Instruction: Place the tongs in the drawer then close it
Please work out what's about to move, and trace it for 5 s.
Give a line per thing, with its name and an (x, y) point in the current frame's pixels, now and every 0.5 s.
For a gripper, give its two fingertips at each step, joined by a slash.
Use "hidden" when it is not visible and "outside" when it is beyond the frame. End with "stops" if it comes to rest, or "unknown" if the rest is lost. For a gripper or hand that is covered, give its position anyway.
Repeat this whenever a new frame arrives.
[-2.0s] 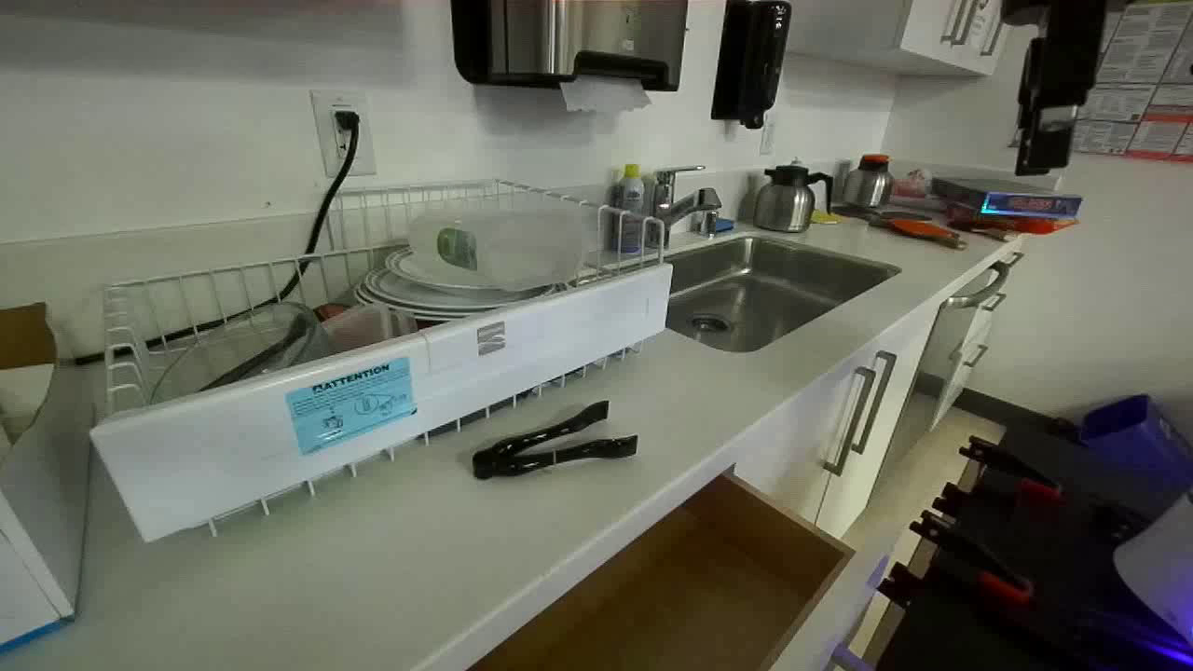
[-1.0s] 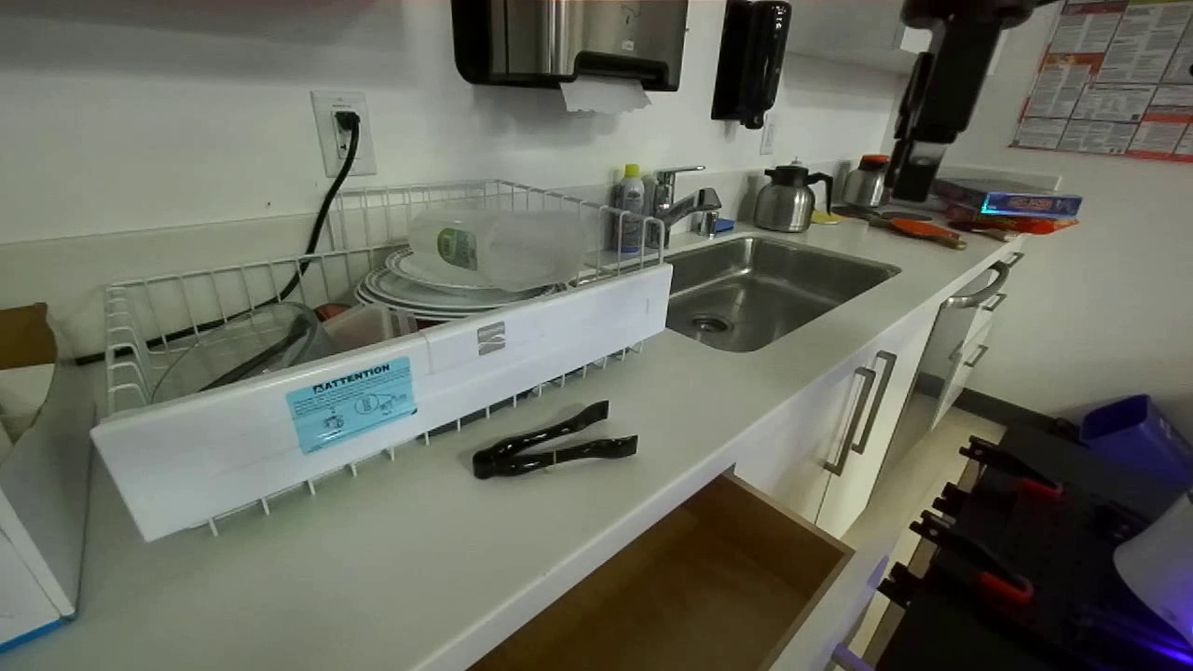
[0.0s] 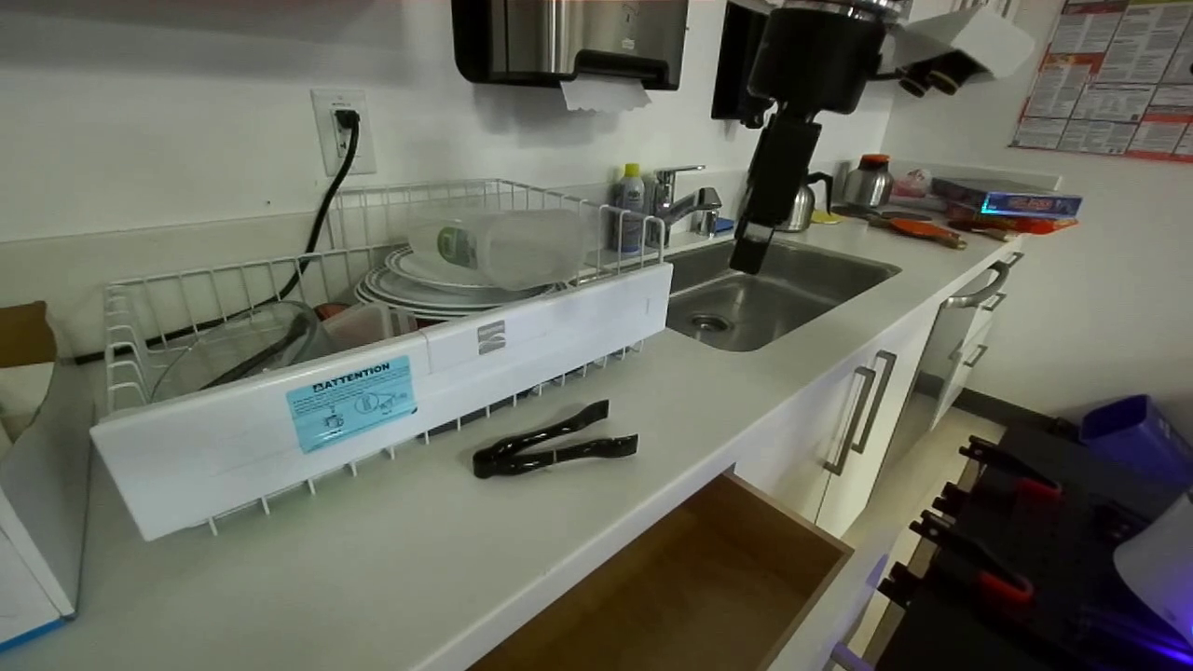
black tongs: (554, 444) (554, 444) (554, 444) (554, 444) (555, 443) (565, 445) (602, 473) (639, 500) (681, 550) (727, 632) (727, 656)
gripper: (742, 241)/(740, 269) (673, 292)/(662, 328) (635, 372)/(620, 422) (600, 419)/(581, 472) (565, 444)/(549, 479) (549, 453)/(546, 459) (592, 494)/(591, 502) (657, 532)/(659, 541) (678, 567)/(681, 577) (735, 635)/(742, 646) (728, 638)/(748, 663)

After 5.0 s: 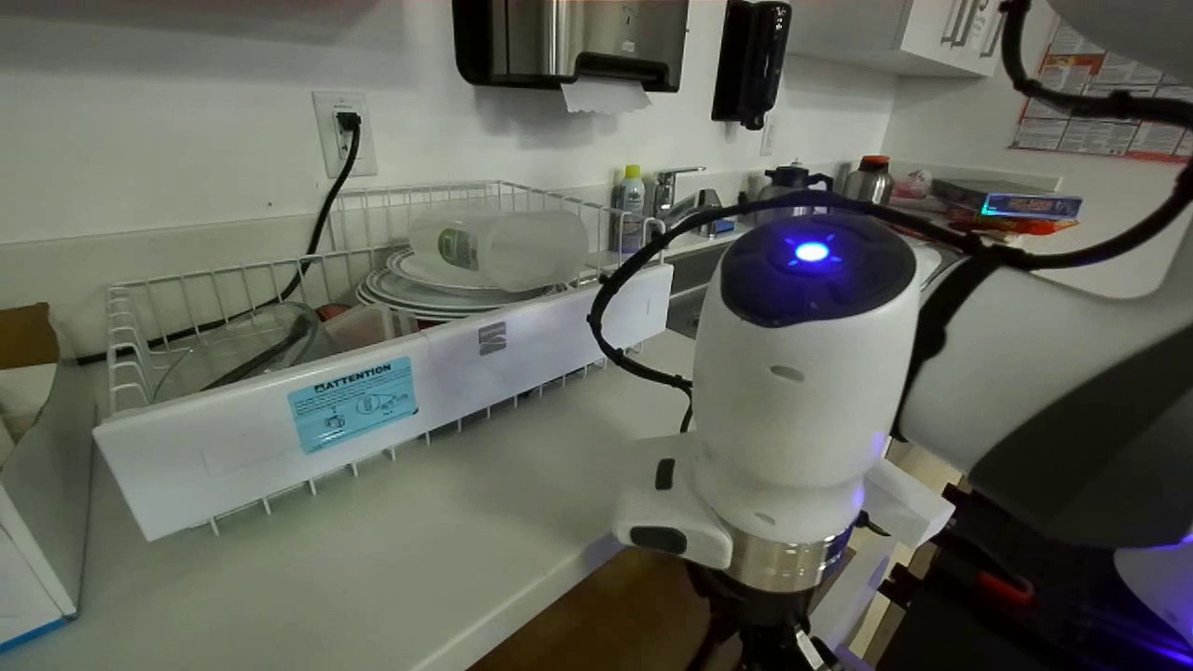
gripper: (728, 638)/(748, 663) (688, 599)/outside (692, 569)/outside (766, 573)/outside (764, 569)/outside (798, 605)/outside (837, 641)/outside (850, 662)/outside outside outside outside

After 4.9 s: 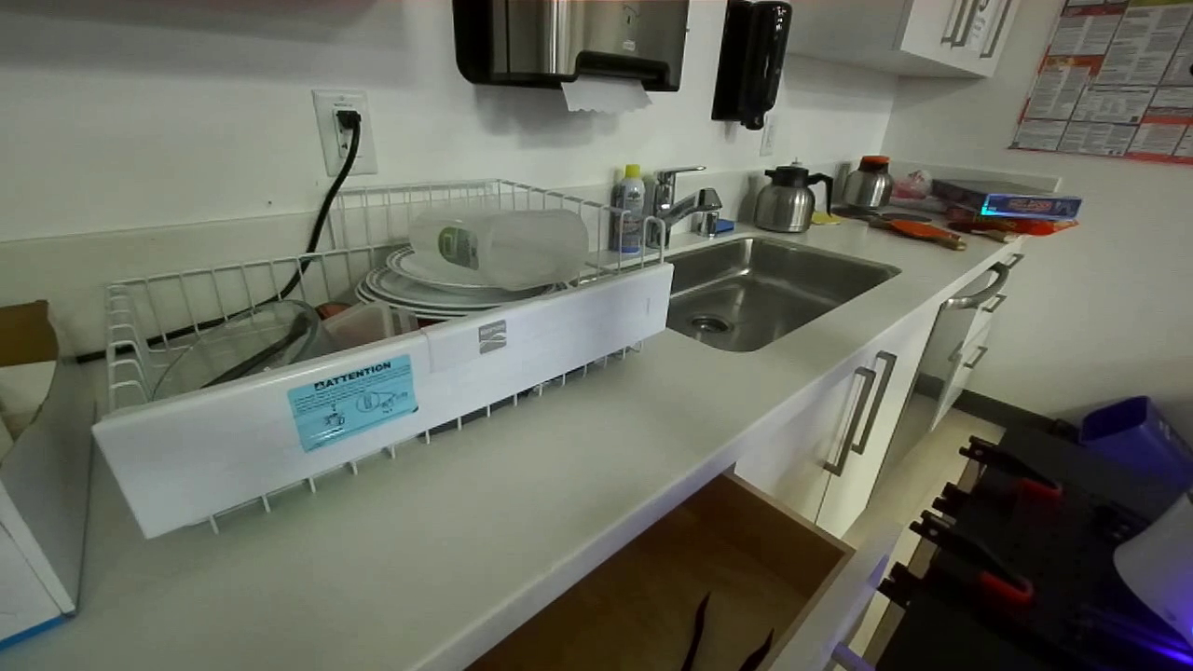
black tongs: (719, 658) (719, 658) (719, 658) (718, 658) (700, 649) (657, 626) (621, 604) hidden hidden hidden hidden
wooden drawer with white front: (701, 604) (701, 604) (701, 604) (700, 604) (689, 600) (665, 592) (636, 584) (609, 580) (596, 578) stops
gripper: outside outside outside outside outside outside (641, 634)/(642, 633) (614, 567)/(615, 566) (638, 598)/(638, 597) (751, 604)/(752, 604) (867, 491)/(868, 490)

